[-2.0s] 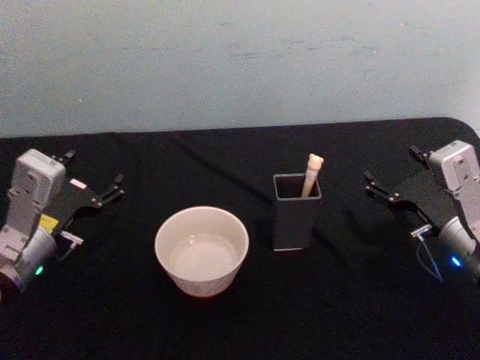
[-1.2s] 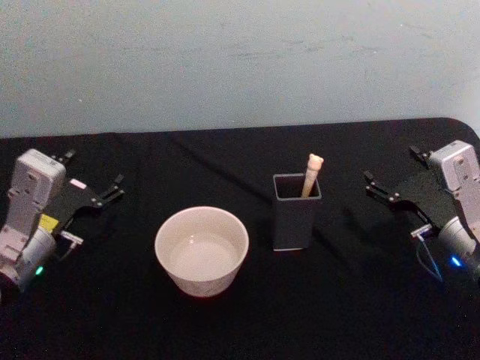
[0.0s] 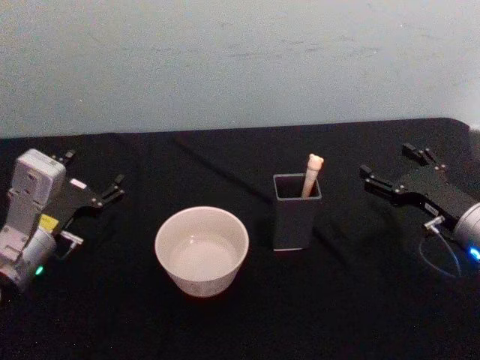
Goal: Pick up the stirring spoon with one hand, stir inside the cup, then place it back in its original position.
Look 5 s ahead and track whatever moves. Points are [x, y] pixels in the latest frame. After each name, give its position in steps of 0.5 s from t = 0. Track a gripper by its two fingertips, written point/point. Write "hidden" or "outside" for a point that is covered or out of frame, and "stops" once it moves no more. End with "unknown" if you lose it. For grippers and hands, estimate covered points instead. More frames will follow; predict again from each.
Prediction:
metal spoon with cream handle: [304, 198] [304, 198] [304, 198] [304, 198] [304, 198] [304, 198] [304, 198] [306, 198] [307, 198] [307, 197] [308, 184]
robot's right gripper: [367, 168]/[409, 147] [339, 184]/[376, 160] [315, 181]/[349, 156] [300, 180]/[333, 154] [298, 178]/[331, 153] [299, 178]/[332, 153] [302, 174]/[327, 155] [311, 168]/[320, 161] [312, 168]/[320, 162] [312, 168]/[320, 162] [315, 154]/[322, 148]

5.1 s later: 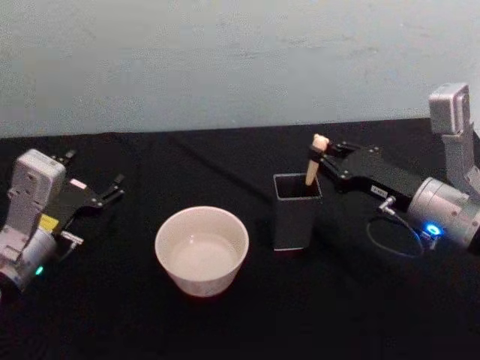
metal spoon with cream handle: [308, 181] [307, 146] [279, 132] [252, 164] [229, 209] [207, 235] [203, 238] [212, 229] [221, 220] [211, 236] [189, 234]
robot's right gripper: [315, 149]/[323, 143] [318, 112]/[326, 106] [298, 90]/[306, 84] [252, 133]/[259, 125] [229, 181]/[235, 171] [206, 213]/[211, 202] [182, 213]/[187, 203] [182, 187]/[187, 177] [214, 186]/[219, 177] [211, 218]/[216, 208] [178, 210]/[184, 200]

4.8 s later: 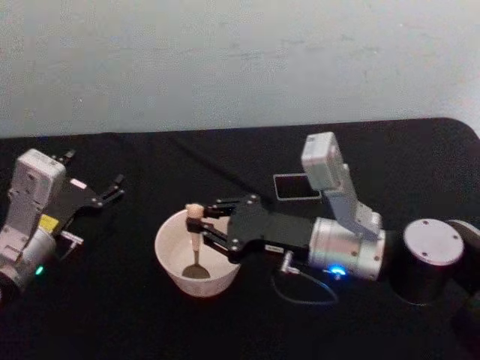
metal spoon with cream handle: [196, 243] [179, 220] [207, 215] [212, 229] [190, 234] [188, 216] [207, 222] [211, 233] [199, 223] [200, 207] [219, 182]
robot's right gripper: [192, 220]/[197, 209] [173, 193]/[179, 184] [203, 182]/[210, 173] [211, 203]/[217, 194] [182, 208]/[188, 198] [181, 182]/[188, 173] [205, 179]/[212, 171] [202, 205]/[207, 195] [178, 205]/[184, 195] [191, 180]/[198, 171] [205, 170]/[212, 162]

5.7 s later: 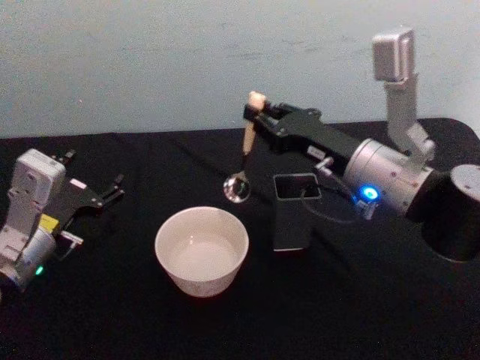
metal spoon with cream handle: [246, 148] [286, 132] [312, 133] [308, 151] [302, 170] [299, 185] [299, 191] [299, 191] [302, 195] stops
robot's right gripper: [252, 109]/[260, 105] [299, 85]/[307, 82] [326, 92]/[335, 89] [317, 115]/[325, 112] [307, 137]/[316, 133] [303, 154]/[312, 150] [303, 161]/[311, 157] [303, 160]/[311, 156] [297, 162]/[315, 153] [290, 163]/[324, 147] [322, 109]/[366, 97]

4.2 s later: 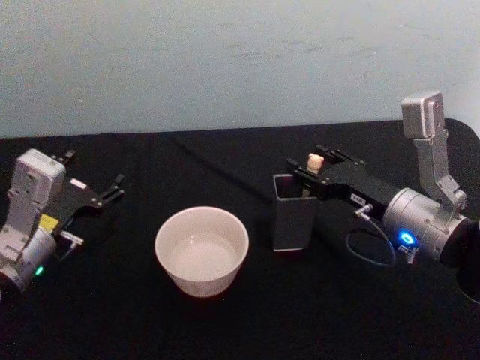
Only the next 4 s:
robot's right gripper: [293, 163]/[318, 151] [296, 148]/[334, 132] [339, 108]/[386, 98] [349, 161]/[394, 150] [347, 174]/[391, 163] stops

